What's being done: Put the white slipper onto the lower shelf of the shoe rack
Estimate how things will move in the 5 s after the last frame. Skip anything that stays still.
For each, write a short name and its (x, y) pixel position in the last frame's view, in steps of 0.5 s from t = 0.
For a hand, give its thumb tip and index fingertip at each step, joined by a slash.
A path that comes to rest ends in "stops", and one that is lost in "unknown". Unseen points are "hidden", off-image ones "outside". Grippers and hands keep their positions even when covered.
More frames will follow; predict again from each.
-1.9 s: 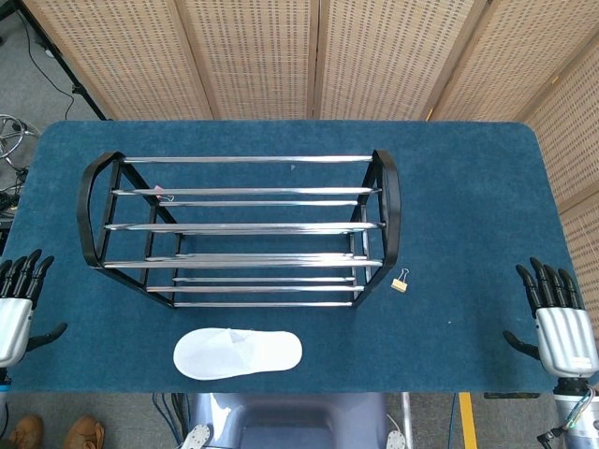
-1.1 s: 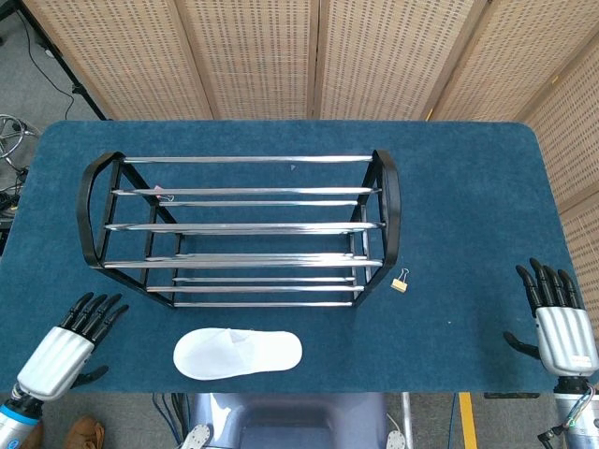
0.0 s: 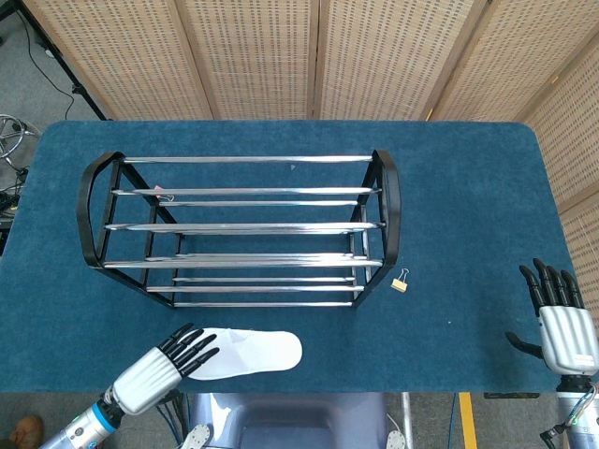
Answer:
white slipper: (238, 354) (238, 354) (243, 357) (240, 381) stops
left robot hand: (182, 391)/(218, 350) (201, 387)/(241, 349) (202, 374)/(240, 334) (208, 357)/(243, 317) (206, 355)/(239, 315) (206, 376)/(244, 333) (219, 400)/(263, 357) (235, 397)/(279, 355) (238, 389)/(278, 344) (238, 383)/(274, 333) (242, 384)/(278, 334)

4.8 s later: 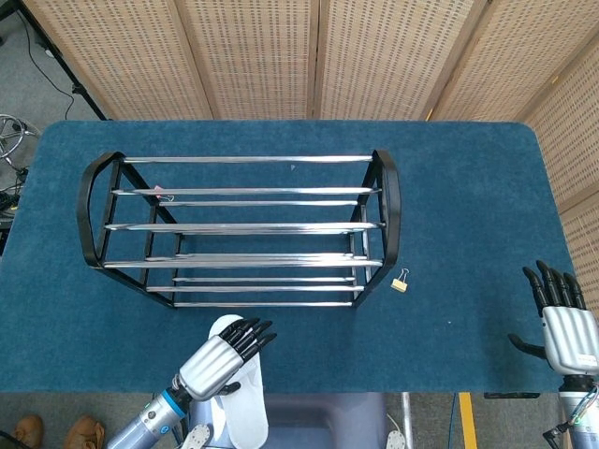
white slipper: (239, 382) (239, 382) (239, 382) (237, 380) (235, 377) (235, 377) (231, 377) (227, 376) (228, 358) (230, 335) (234, 322)
left robot hand: (240, 384)/(276, 335) (244, 383)/(279, 333) (244, 380)/(278, 329) (243, 372)/(267, 337) (238, 367)/(250, 354) (235, 368)/(246, 355) (231, 369)/(243, 358) (227, 371)/(240, 359) (230, 355)/(242, 343) (232, 329)/(244, 319) (235, 314)/(245, 303)

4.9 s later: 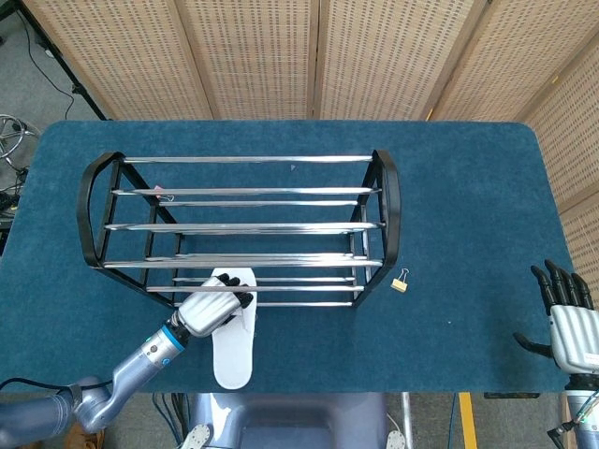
white slipper: (234, 324) (231, 310) (232, 301) (233, 297) (231, 290) (230, 282) stops
left robot hand: (235, 316)/(245, 305) (234, 300)/(243, 289) (234, 293)/(245, 280) (234, 290)/(246, 276) (235, 280)/(247, 265) (235, 271)/(247, 256) (236, 270)/(248, 254) (235, 275)/(253, 251) (238, 285)/(260, 244) (247, 300)/(271, 277) (255, 328)/(280, 307)

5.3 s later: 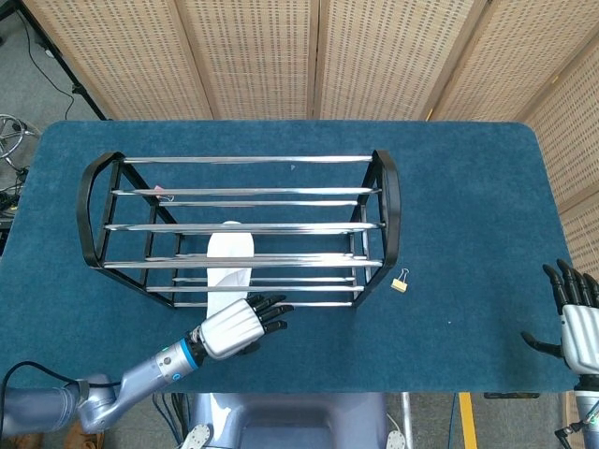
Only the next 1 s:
left robot hand: (259, 345)/(286, 325) (211, 364)/(237, 342) (149, 370)/(168, 338)

